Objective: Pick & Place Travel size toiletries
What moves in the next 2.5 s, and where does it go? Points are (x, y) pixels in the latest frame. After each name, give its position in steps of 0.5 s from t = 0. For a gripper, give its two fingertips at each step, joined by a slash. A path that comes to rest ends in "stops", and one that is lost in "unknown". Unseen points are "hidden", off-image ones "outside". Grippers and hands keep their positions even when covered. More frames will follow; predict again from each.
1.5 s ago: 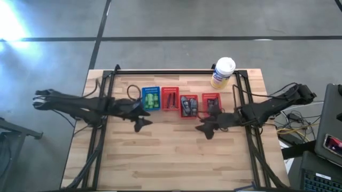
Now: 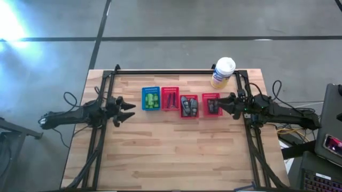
robot's right gripper: (217, 104)/(216, 100) (218, 110)/(216, 103) (215, 113)/(215, 104) stops

